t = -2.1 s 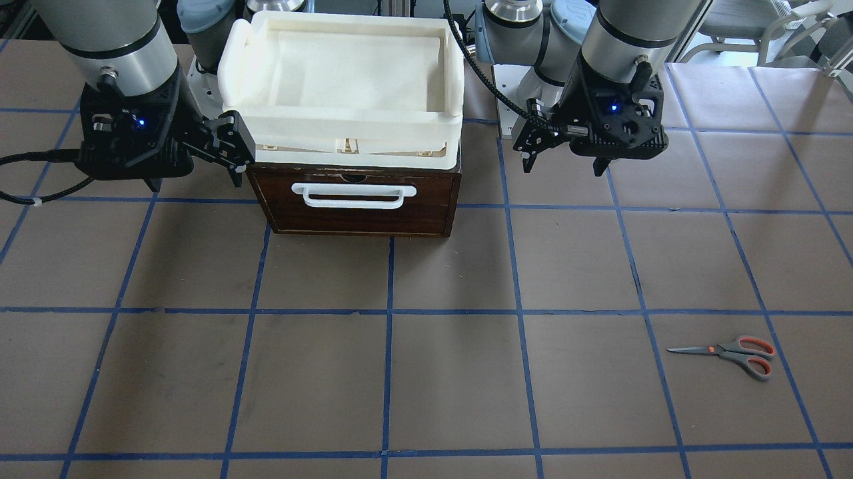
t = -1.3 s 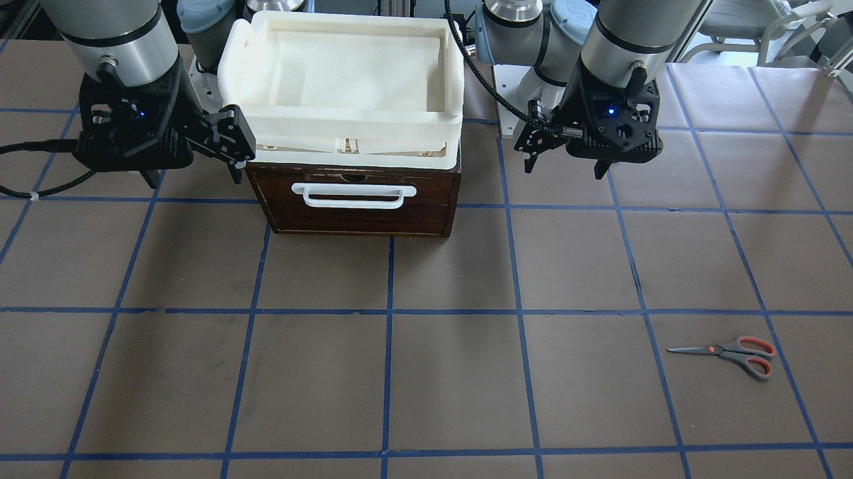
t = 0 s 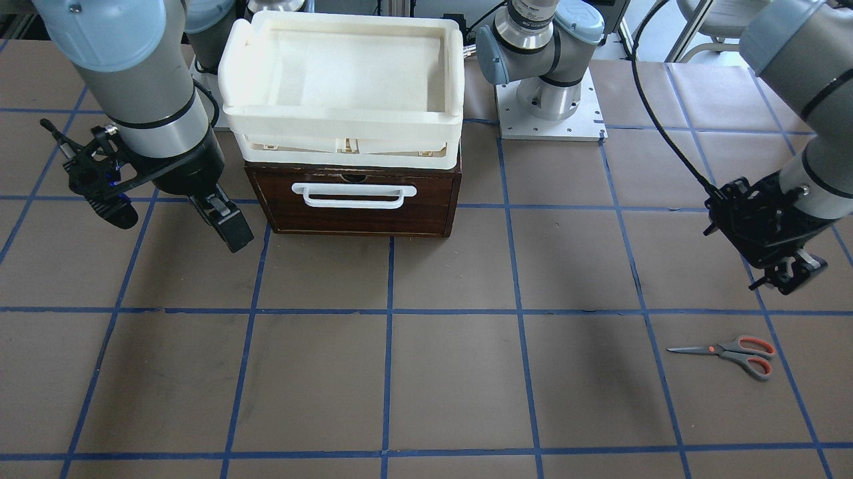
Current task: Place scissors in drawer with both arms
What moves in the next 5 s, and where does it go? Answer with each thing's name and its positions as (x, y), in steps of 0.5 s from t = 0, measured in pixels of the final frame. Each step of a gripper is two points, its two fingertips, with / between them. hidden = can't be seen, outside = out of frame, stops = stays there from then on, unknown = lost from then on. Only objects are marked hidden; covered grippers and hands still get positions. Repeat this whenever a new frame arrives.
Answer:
robot's left gripper: (763, 319)/(735, 267) (762, 359)/(749, 309) (755, 374)/(746, 327) (739, 382)/(732, 336) (748, 375)/(735, 328) (745, 373)/(731, 327) (733, 373)/(723, 328) (729, 373)/(721, 328) (727, 370)/(720, 331) (723, 364)/(719, 340) (721, 362)/(718, 344)
robot's right gripper: (264, 257)/(238, 206) (308, 266)/(291, 214) (331, 269)/(322, 216) (347, 266)/(343, 214) (353, 257)/(351, 205) (350, 247)/(350, 195) (351, 246)/(351, 195) (355, 245)/(354, 195) (357, 248)/(357, 198) stops

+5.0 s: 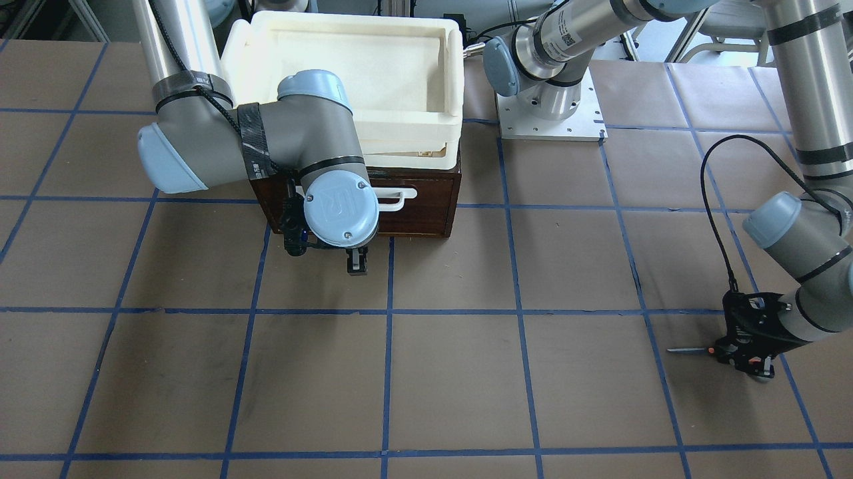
scissors with orange-grey handles: (732, 354) (734, 349) (736, 344) (731, 334) (702, 305) (645, 266) (599, 240) (597, 238) stops
wooden drawer with white handle: (355, 168) (355, 174) (355, 181) (355, 188) (355, 196) (353, 206) (351, 216) (350, 223) (349, 230) (347, 235) (347, 237)
robot's left gripper: (721, 362)/(718, 344) (722, 361)/(719, 345) (731, 359)/(727, 344) (726, 342)/(722, 325) (696, 311)/(694, 293) (620, 264)/(619, 246) (582, 245)/(581, 227) stops
robot's right gripper: (359, 253)/(358, 204) (362, 264)/(360, 215) (366, 275)/(358, 226) (371, 288)/(360, 239) (373, 299)/(361, 250) (374, 315)/(362, 265) (365, 325)/(352, 274) (361, 334)/(348, 283) (362, 342)/(348, 290) (362, 351)/(347, 299) (359, 355)/(344, 303)

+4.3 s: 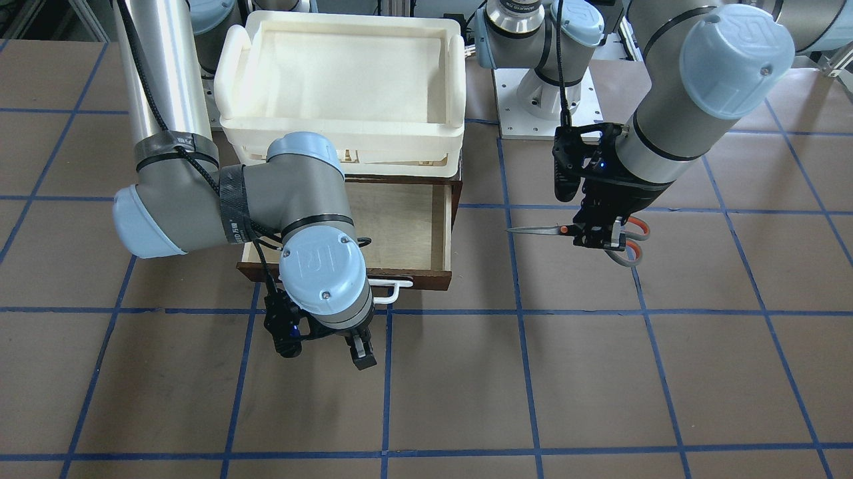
scissors with orange-grey handles: (593, 236) (593, 235) (592, 235) (588, 233) (571, 228) (551, 223) (523, 217) (496, 212) (455, 213) (411, 217) (379, 222)
robot's left gripper: (578, 242)/(577, 224) (577, 242)/(577, 223) (577, 242)/(576, 223) (577, 241)/(576, 223) (573, 241)/(572, 223) (538, 231)/(538, 213) (520, 227)/(519, 209) (462, 215)/(461, 197) (408, 221)/(408, 204) (381, 224)/(381, 207) (366, 228)/(366, 212)
robot's right gripper: (363, 348)/(348, 297) (359, 354)/(344, 302) (359, 357)/(344, 305) (360, 352)/(346, 300) (358, 342)/(344, 289) (352, 329)/(335, 275) (318, 325)/(288, 273) (227, 308)/(169, 273) (187, 267)/(115, 242) (190, 240)/(114, 223) (197, 215)/(115, 212)

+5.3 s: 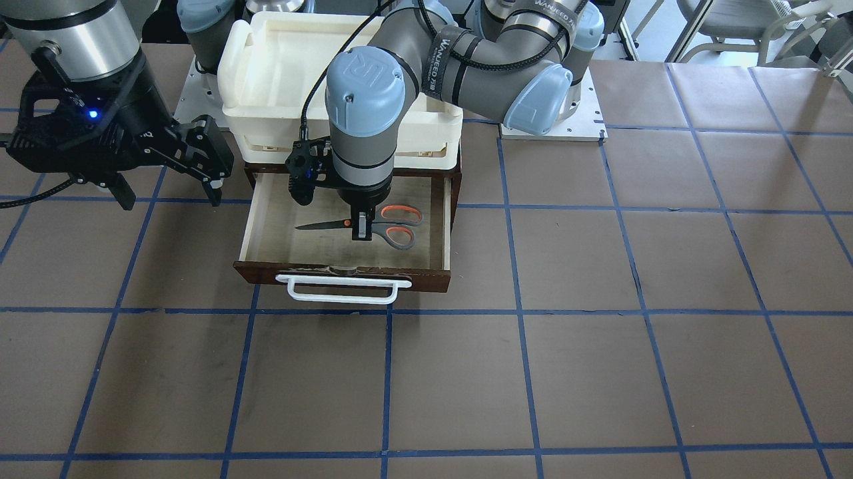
robot's left gripper: (362, 232)/(363, 215) (365, 236)/(365, 220) (365, 239)/(366, 223) (366, 241)/(366, 221) (367, 248)/(367, 200) (421, 241)/(409, 188) (552, 227)/(506, 180) (637, 215)/(571, 191) (608, 193)/(542, 188) (576, 175)/(509, 173) (578, 173)/(510, 170)
robot's right gripper: (216, 202)/(135, 205) (225, 178)/(148, 183) (224, 174)/(146, 179) (222, 174)/(144, 178) (222, 173)/(145, 178) (223, 173)/(145, 177) stops

